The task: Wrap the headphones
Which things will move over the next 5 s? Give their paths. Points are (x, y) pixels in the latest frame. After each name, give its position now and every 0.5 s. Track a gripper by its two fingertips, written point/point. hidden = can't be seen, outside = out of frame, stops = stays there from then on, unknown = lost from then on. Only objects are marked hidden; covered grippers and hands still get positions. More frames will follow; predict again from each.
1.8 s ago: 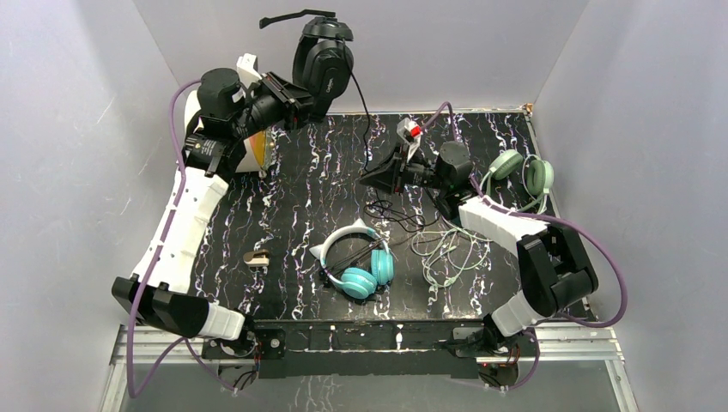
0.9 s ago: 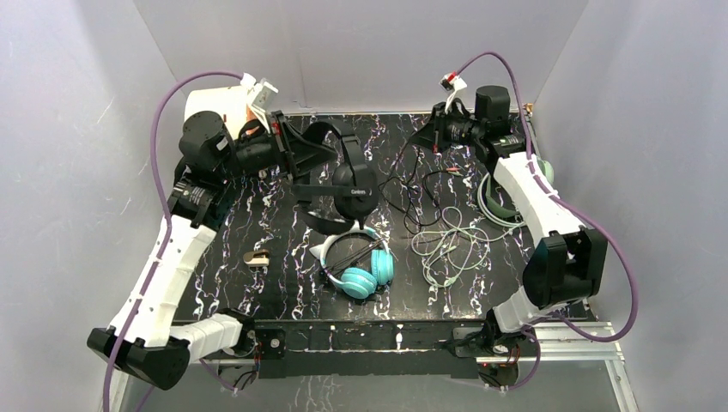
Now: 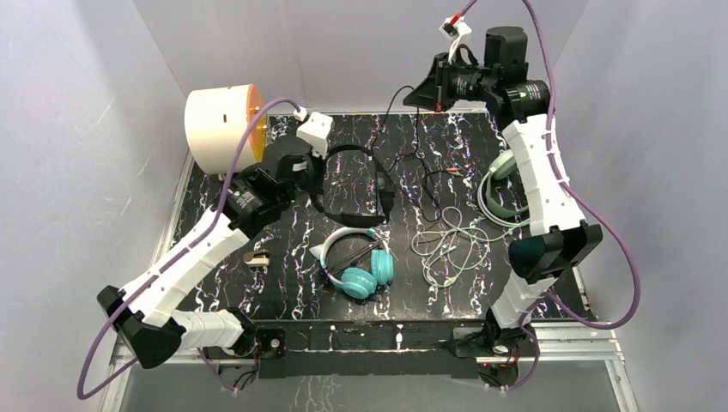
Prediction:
black wired headset: (354, 186) (354, 153) (365, 119) (392, 93) (405, 79) (405, 77) (398, 78) (388, 74) (386, 63) stops
robot's left gripper: (323, 167)/(326, 168) (301, 147)/(304, 148) (315, 120)/(317, 119) (348, 124)/(350, 123) (367, 106)/(370, 104) (371, 93)/(373, 92) (370, 95)/(373, 93) (352, 93)/(354, 91) (355, 92)/(358, 90) (354, 83)/(356, 81) (360, 82)/(362, 81)
robot's right gripper: (404, 100)/(404, 100) (385, 127)/(385, 127) (385, 148)/(385, 148) (388, 161)/(388, 161) (385, 170)/(403, 161) (371, 180)/(384, 159) (360, 176)/(366, 166) (388, 187)/(388, 187) (383, 193)/(400, 182) (401, 214)/(416, 201) (390, 205)/(404, 190)

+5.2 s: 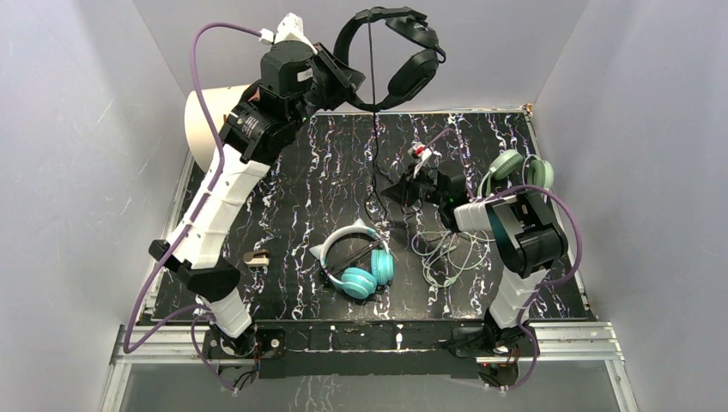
black wired headset: (390, 58) (214, 50) (134, 42) (342, 19) (380, 66) (382, 66) (380, 59) (381, 57) (377, 59) (384, 105) (361, 172)
robot's left gripper: (360, 77)/(363, 75) (212, 41)/(214, 39) (47, 72)/(46, 69) (330, 55)/(333, 53) (338, 77)/(341, 76) (350, 87)/(352, 85) (350, 78)/(352, 77) (354, 78)/(356, 76) (343, 77)/(345, 76) (353, 133)/(355, 134) (339, 144)/(341, 147)
robot's right gripper: (382, 190)/(383, 189) (483, 162)/(483, 162) (511, 178)/(512, 179) (482, 181)/(498, 188) (424, 181)/(446, 173) (371, 193)/(379, 170) (368, 180)/(378, 162) (359, 179)/(365, 167) (392, 174)/(392, 174) (422, 163)/(422, 163) (415, 170)/(415, 170)

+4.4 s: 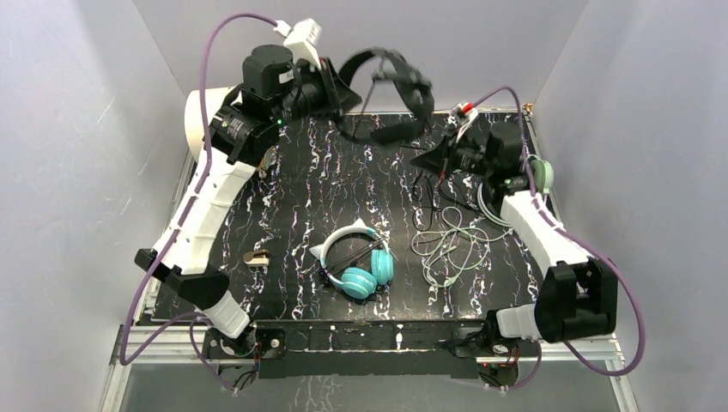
black wired headset: (387, 97) (363, 168) (357, 184) (367, 164) (379, 140) (392, 119) (400, 105) (404, 76) (419, 84) (426, 128) (400, 164)
robot's left gripper: (358, 99)/(360, 99) (339, 138)/(341, 141) (335, 137)/(337, 140) (337, 123)/(339, 125) (341, 114)/(343, 115) (341, 103)/(344, 104) (351, 108)/(354, 108) (350, 98)/(353, 98) (359, 68)/(362, 67) (388, 93)/(391, 93) (392, 165)/(394, 166)
robot's right gripper: (412, 159)/(412, 159) (416, 168)/(416, 168) (406, 177)/(406, 177) (387, 168)/(387, 168) (391, 153)/(392, 155) (387, 166)/(394, 161) (389, 179)/(401, 167) (397, 170)/(398, 170) (399, 204)/(399, 204) (393, 202)/(393, 202) (435, 184)/(435, 184)

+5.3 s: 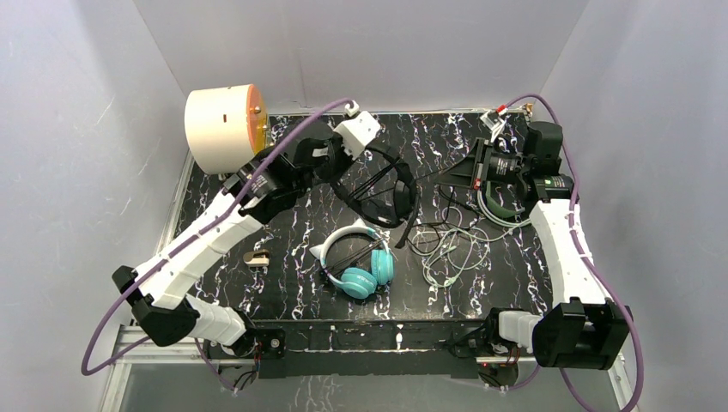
black wired headset: (378, 187) (367, 191) (380, 167) (403, 118) (419, 97) (415, 97) (406, 118) (373, 210) (381, 175) (405, 117) (408, 115)
robot's left gripper: (344, 154)/(347, 157) (344, 141)/(346, 145) (348, 131)/(351, 133) (349, 107)/(352, 107) (372, 100)/(375, 100) (368, 98)/(371, 97) (376, 117)/(379, 118) (346, 173)/(348, 176) (350, 133)/(352, 134) (355, 89)/(359, 89) (370, 73)/(373, 72)
robot's right gripper: (435, 177)/(435, 177) (424, 173)/(424, 173) (402, 162)/(402, 162) (371, 177)/(374, 176) (371, 182)/(379, 176) (369, 191)/(382, 178) (408, 185)/(408, 185) (444, 157)/(444, 157) (414, 154)/(414, 154) (376, 168)/(376, 168) (368, 195)/(368, 195)

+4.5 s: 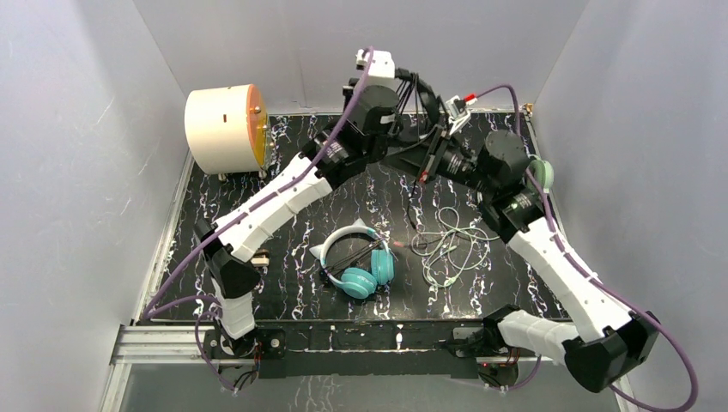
black wired headset: (407, 112) (408, 115) (409, 119) (383, 170) (369, 195) (372, 184) (384, 172) (397, 161) (407, 146) (417, 134) (406, 128)
robot's left gripper: (353, 100)/(356, 100) (368, 72)/(371, 71) (385, 93)/(388, 92) (354, 155)/(355, 158) (351, 148)/(352, 152) (350, 135)/(352, 138) (352, 130)/(355, 132) (355, 138)/(358, 139) (369, 134)/(372, 135) (371, 140)/(374, 139) (358, 138)/(360, 137)
robot's right gripper: (382, 158)/(382, 158) (366, 195)/(366, 195) (390, 174)/(390, 174) (405, 184)/(405, 184) (407, 190)/(407, 190) (405, 186)/(405, 186) (394, 171)/(395, 171) (393, 168)/(394, 169) (376, 182)/(377, 182) (382, 195)/(389, 191) (388, 200)/(399, 189)

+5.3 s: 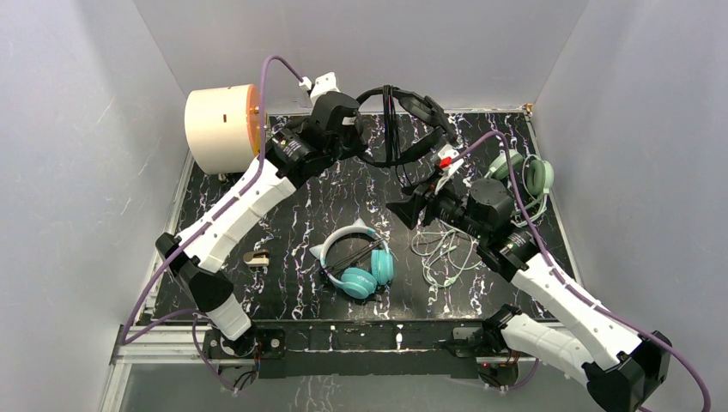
black wired headset: (400, 125) (362, 116) (339, 114) (341, 119) (340, 122) (340, 124) (339, 125) (342, 130) (356, 142) (358, 141) (348, 134)
robot's left gripper: (359, 139)/(362, 138) (348, 138)/(351, 137) (309, 131)/(312, 129) (301, 133)/(303, 132) (304, 140)/(307, 138) (304, 142)/(307, 141) (306, 144)/(308, 142) (305, 143)/(308, 142) (315, 148)/(317, 147) (348, 156)/(350, 155) (342, 154)/(344, 153)
robot's right gripper: (387, 202)/(401, 189) (385, 219)/(409, 208) (397, 218)/(418, 224) (368, 177)/(371, 207) (353, 172)/(352, 198) (349, 172)/(348, 194) (343, 173)/(342, 185) (342, 176)/(341, 178) (357, 180)/(357, 180) (381, 164)/(381, 164) (384, 170)/(384, 170)

